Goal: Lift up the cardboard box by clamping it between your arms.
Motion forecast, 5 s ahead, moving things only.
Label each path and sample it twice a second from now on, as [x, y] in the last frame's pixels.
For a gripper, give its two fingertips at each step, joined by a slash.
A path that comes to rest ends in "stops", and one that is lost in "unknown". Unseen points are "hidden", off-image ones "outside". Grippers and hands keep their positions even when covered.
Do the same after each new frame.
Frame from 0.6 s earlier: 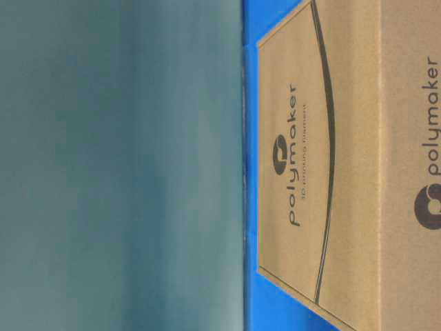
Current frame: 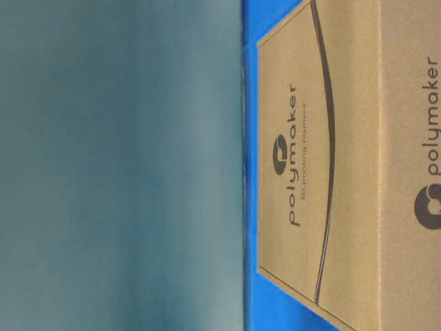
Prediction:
brown Polymaker cardboard box: [362, 160] [362, 160] [362, 160] [362, 160] [362, 160] [362, 160] [362, 160] [289, 160] [163, 160] [20, 159] [0, 153]
left gripper: outside outside outside outside [314, 316]/[318, 320] [314, 298]/[318, 303] [314, 297]/[318, 302] [243, 302]/[247, 307] [146, 310]/[150, 315] outside outside
right gripper: outside outside outside outside outside [314, 17]/[318, 11] [314, 19]/[318, 13] [247, 19]/[252, 14] [157, 18]/[161, 12] outside outside

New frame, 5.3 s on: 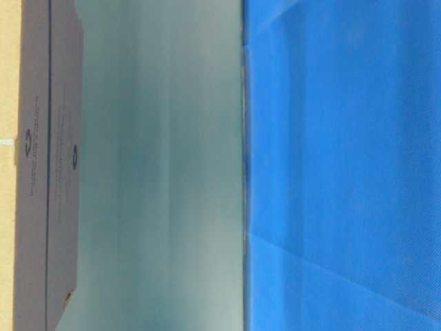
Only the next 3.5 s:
brown Polymaker cardboard box: [0, 153] [83, 153] [276, 157] [334, 159] [350, 160] [358, 160] stops
left gripper: outside [71, 290]/[76, 295] [222, 296]/[226, 302] [288, 294]/[292, 300] [300, 290]/[304, 296] [309, 290]/[313, 295] outside outside
right gripper: outside outside [209, 14]/[213, 8] [273, 17]/[278, 11] [304, 17]/[308, 11] [311, 18]/[316, 12] outside outside

